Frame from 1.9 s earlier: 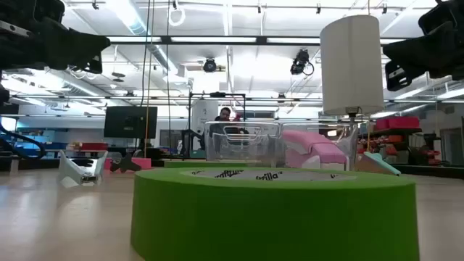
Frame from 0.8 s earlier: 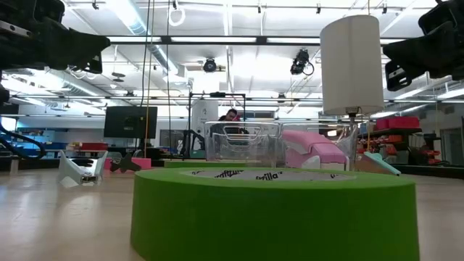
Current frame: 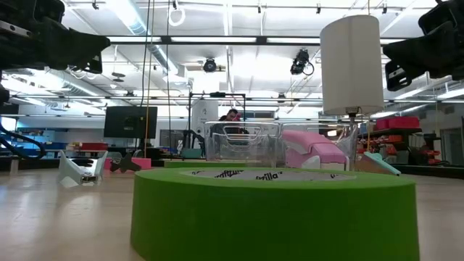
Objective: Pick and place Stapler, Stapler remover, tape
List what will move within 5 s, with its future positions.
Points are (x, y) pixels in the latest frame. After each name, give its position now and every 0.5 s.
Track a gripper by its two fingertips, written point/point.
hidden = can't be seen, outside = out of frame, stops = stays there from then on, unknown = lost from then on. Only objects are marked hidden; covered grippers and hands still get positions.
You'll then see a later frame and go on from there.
robot's right gripper: (387, 51)/(384, 53) (387, 51)/(384, 53) (387, 51)/(384, 53) (386, 27)/(383, 29) (363, 40)/(362, 42) (350, 77)/(349, 79) (368, 112)/(364, 118) (372, 137)/(370, 139) (375, 157)/(374, 159) (363, 155)/(364, 160) (359, 168)/(360, 172)

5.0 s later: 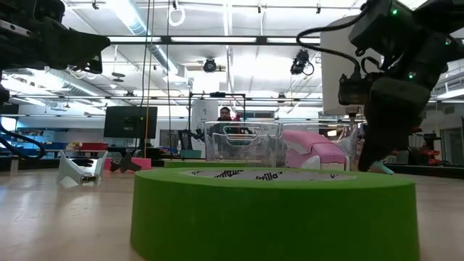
teal staple remover: (373, 165) (370, 165) (337, 128) (311, 100) (305, 97) (307, 111) hidden hidden hidden hidden hidden
robot's right gripper: (359, 168)/(360, 172) (356, 181)/(356, 181) (338, 153)/(338, 153) (298, 95)/(300, 96) (300, 102)/(303, 102) (298, 106)/(302, 106) (293, 106)/(306, 107) (280, 97)/(287, 103) (335, 98)/(338, 109) outside/(461, 88) outside

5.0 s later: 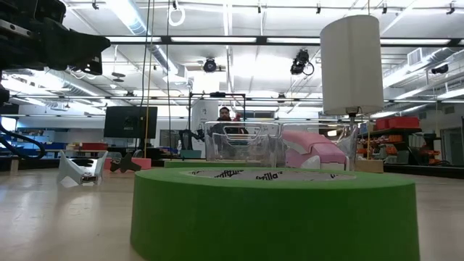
black stapler: hidden hidden hidden hidden hidden hidden hidden hidden (348, 87) (277, 67) (246, 85)
robot's right gripper: outside outside outside outside outside outside outside outside (375, 86)/(373, 90) (266, 57)/(270, 61) (242, 74)/(246, 77)

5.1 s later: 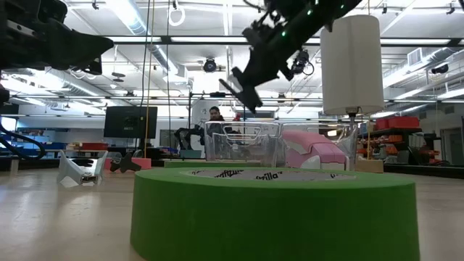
black stapler: (242, 91) (246, 107) (248, 126) (248, 136) (246, 151) stops
robot's right gripper: (240, 82)/(245, 85) (245, 95)/(249, 97) (248, 121)/(253, 121) (246, 129)/(251, 130) (243, 128)/(256, 129) (235, 101)/(244, 105) (261, 85)/(268, 95) (303, 89)/(311, 101) (305, 116)/(319, 132) (303, 121)/(319, 135) (298, 140)/(316, 151)

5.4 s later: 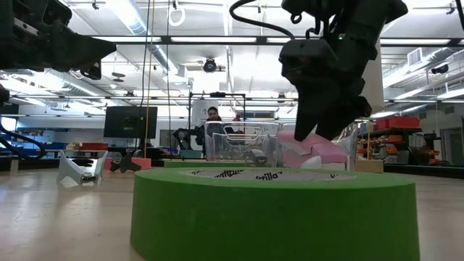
pink and white stapler: (312, 152) (308, 154) (304, 154) (295, 154) (286, 156) (286, 156) (286, 156) (286, 156) (287, 155) (291, 153) (294, 152)
robot's right gripper: (303, 146)/(317, 153) (324, 153)/(326, 153) (313, 138)/(318, 143) (299, 130)/(305, 138) (287, 120)/(293, 130) (274, 111)/(277, 121) (283, 140)/(290, 145) (283, 142)/(292, 146) (280, 157)/(290, 161) (292, 175)/(296, 177) (295, 171)/(295, 171)

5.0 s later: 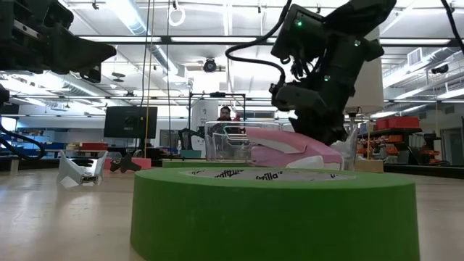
pink and white stapler: (294, 152) (294, 152) (294, 152) (294, 152) (294, 152) (294, 152) (294, 152) (294, 152) (295, 143) (296, 134) (297, 125)
robot's right gripper: (295, 171)/(295, 171) (305, 123)/(306, 124) (329, 99)/(329, 100) (311, 42)/(311, 42) (282, 61)/(282, 61) (277, 74)/(281, 81) (273, 106)/(281, 114) (270, 115)/(280, 119) (272, 141)/(286, 144) (286, 157)/(293, 157) (274, 115)/(281, 117)

